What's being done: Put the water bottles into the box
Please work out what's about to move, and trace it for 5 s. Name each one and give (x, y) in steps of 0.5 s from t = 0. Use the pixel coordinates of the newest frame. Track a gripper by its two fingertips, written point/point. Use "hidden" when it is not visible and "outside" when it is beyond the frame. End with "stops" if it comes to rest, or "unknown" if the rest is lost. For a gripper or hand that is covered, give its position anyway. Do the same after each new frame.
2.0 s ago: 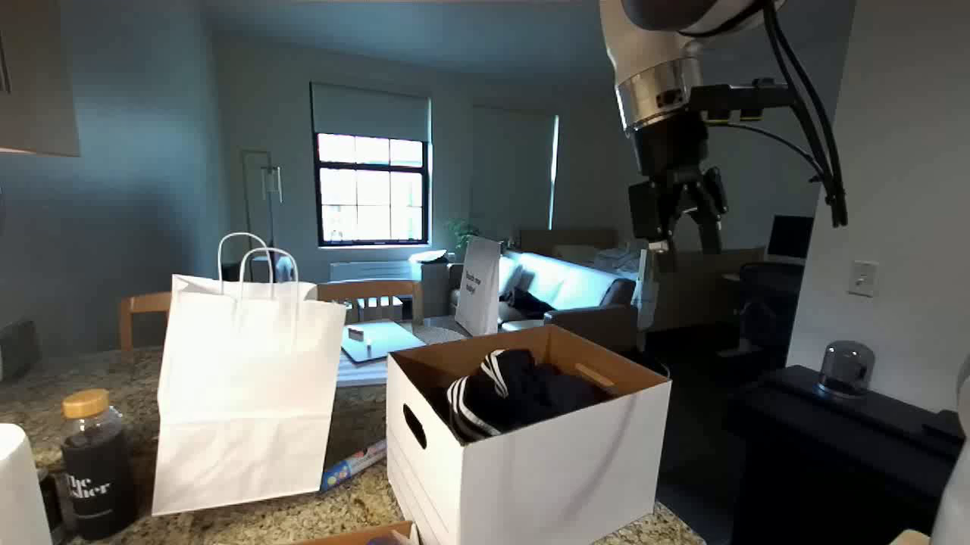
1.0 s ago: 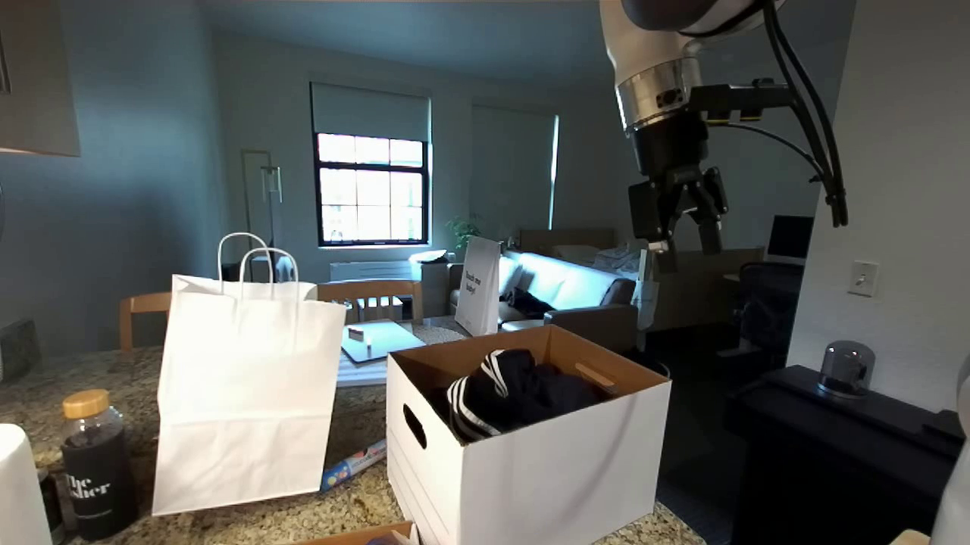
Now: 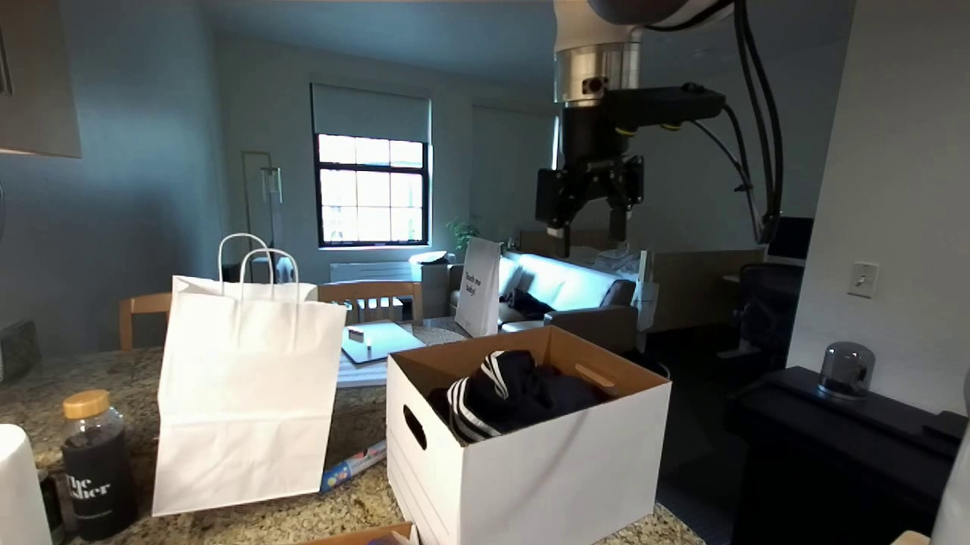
gripper: (615, 239)/(563, 255) (508, 275)/(448, 295) (411, 348)/(334, 378) (366, 408)/(273, 453) (343, 488)/outside outside outside outside outside outside outside

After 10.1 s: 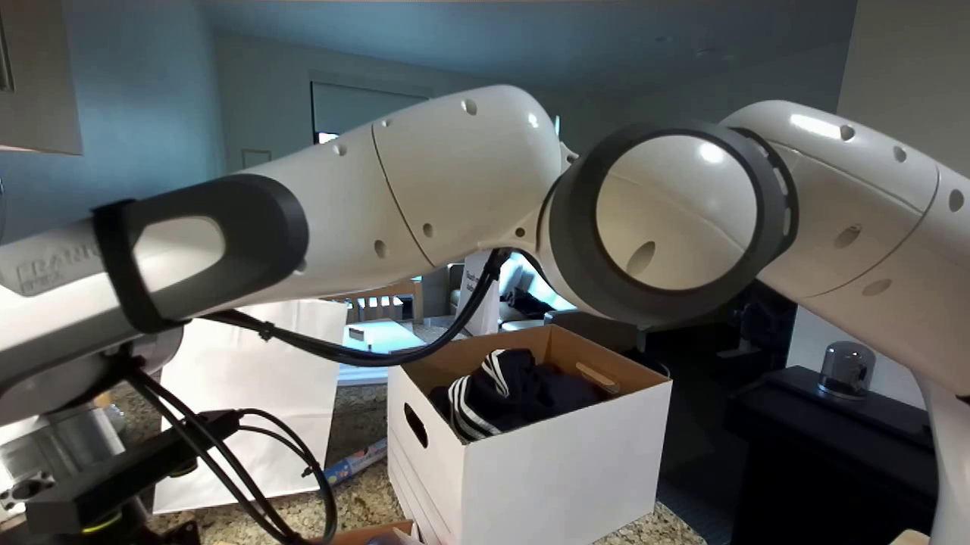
Fiji water bottle: hidden hidden (153, 542) (249, 407) (367, 293) hidden hidden hidden hidden hidden hidden
gripper: outside outside (170, 525)/outside (260, 349)/(223, 368) (379, 237)/(351, 246) (486, 191)/(463, 193) (593, 164)/(551, 163) (553, 184)/(496, 191) (461, 274)/(400, 295) (402, 367)/(334, 409) (396, 455)/(332, 506)

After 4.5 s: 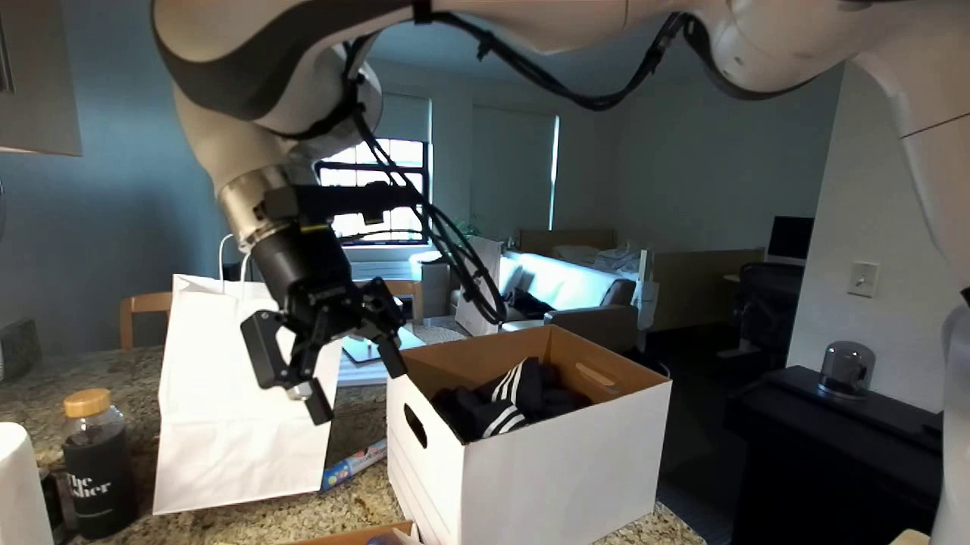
gripper: (400, 374)/(332, 417) (394, 458)/(330, 508) (393, 488)/(327, 535) (408, 526)/outside (437, 517)/outside (446, 534)/outside (441, 523)/outside (439, 526)/outside (449, 540)/outside outside outside

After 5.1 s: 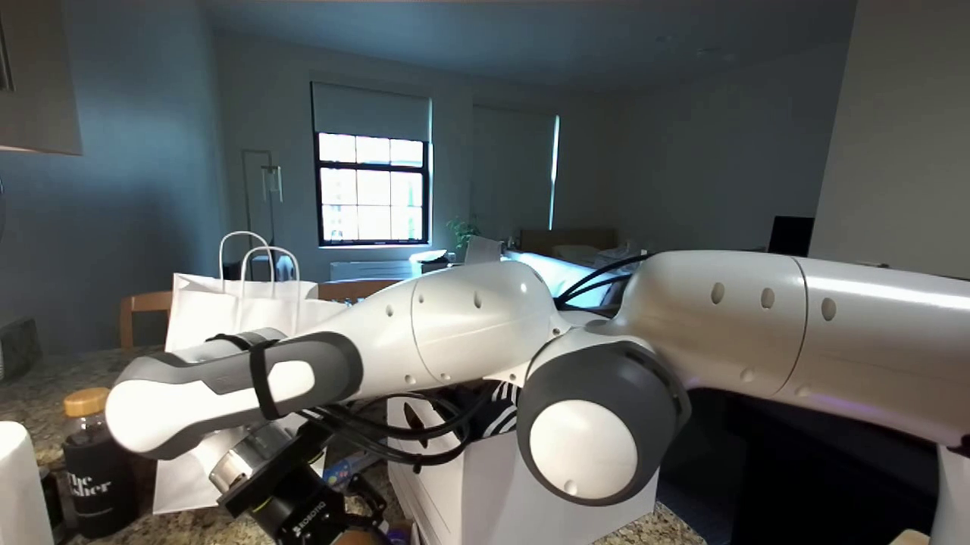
gripper: outside (397, 542)/outside (367, 528)/outside (363, 521)/outside (352, 532)/outside outside outside outside outside outside outside

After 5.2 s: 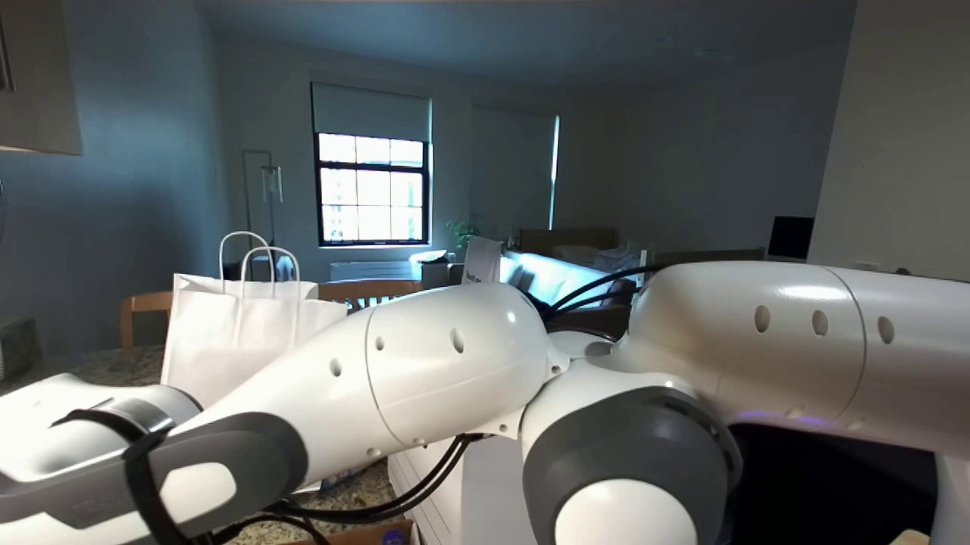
Fiji water bottle: hidden hidden hidden hidden hidden hidden (217, 494) (190, 411) (159, 315) (172, 257) (183, 195)
gripper: outside outside outside outside outside outside (241, 487)/(232, 490) (243, 371)/(236, 372) (236, 303)/(230, 302) (255, 259)/(252, 258) (264, 207)/(262, 206)

